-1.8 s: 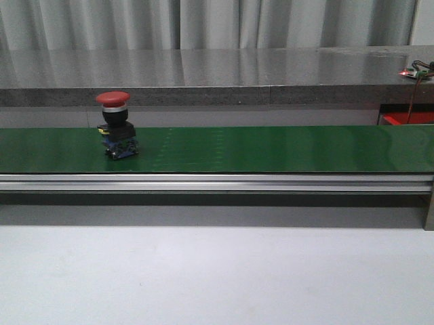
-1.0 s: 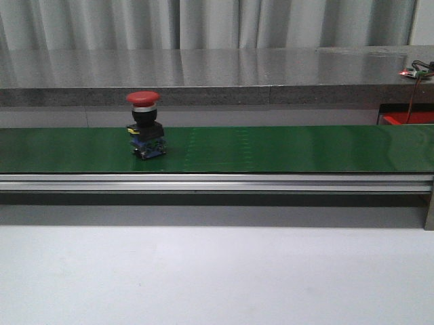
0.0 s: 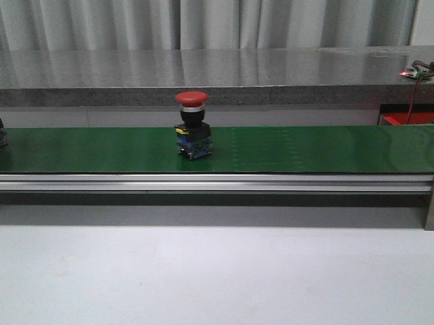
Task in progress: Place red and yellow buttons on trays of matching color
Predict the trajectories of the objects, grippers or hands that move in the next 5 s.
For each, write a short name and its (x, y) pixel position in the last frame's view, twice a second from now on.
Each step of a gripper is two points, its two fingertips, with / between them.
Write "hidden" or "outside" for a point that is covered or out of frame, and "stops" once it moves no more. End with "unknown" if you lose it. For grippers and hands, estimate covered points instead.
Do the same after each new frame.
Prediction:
red push button: (194, 125) (219, 125) (242, 125) (263, 125) (285, 125) (309, 125) (334, 125) (351, 119) hidden hidden hidden
yellow push button: (0, 129) (11, 124) (27, 122) (46, 121) (65, 121) (86, 121) (109, 121) (133, 121) (157, 121) (180, 121) (203, 120)
robot's right gripper: outside outside outside outside (362, 12)/(406, 22) (297, 55)/(337, 59) (302, 105)/(340, 102) (321, 112)/(344, 109) (363, 61)/(387, 60) outside outside

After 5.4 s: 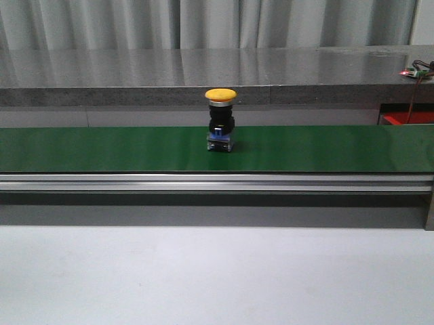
yellow push button: (221, 120) (246, 120) (272, 120) (297, 120) (322, 119) (346, 119) (369, 118) (393, 118) hidden hidden hidden
robot's right gripper: outside outside outside outside outside (356, 17)/(397, 26) (348, 75)/(387, 78) (363, 108)/(391, 107) (384, 87)/(409, 87) outside outside

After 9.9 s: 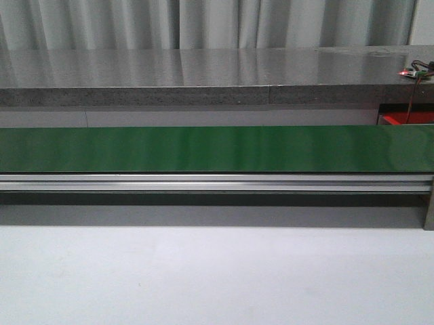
red push button: hidden hidden hidden hidden hidden hidden hidden (1, 128) (10, 123) (29, 122) (50, 122)

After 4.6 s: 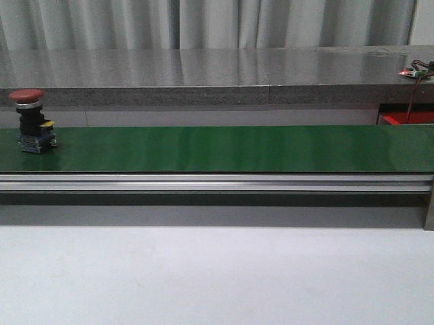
red push button: (33, 122) (55, 121) (77, 121) (99, 121) (119, 121) (139, 121) (156, 121) (171, 121) (186, 121) (204, 121) (222, 121)

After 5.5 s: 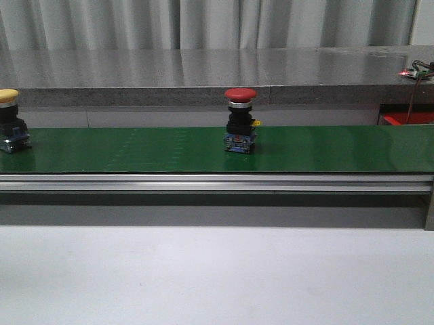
red push button: (241, 121) (262, 121) (281, 121) (296, 120) (315, 120) (353, 79) hidden hidden hidden hidden hidden
yellow push button: (9, 121) (28, 121) (45, 121) (60, 121) (77, 121) (96, 121) (117, 120) (137, 120) (157, 120) (176, 120) (191, 120)
robot's right gripper: outside (420, 30)/(429, 31) (302, 49)/(345, 54) (269, 84)/(309, 87) (284, 109)/(310, 109) (319, 74)/(341, 74) outside outside outside outside outside

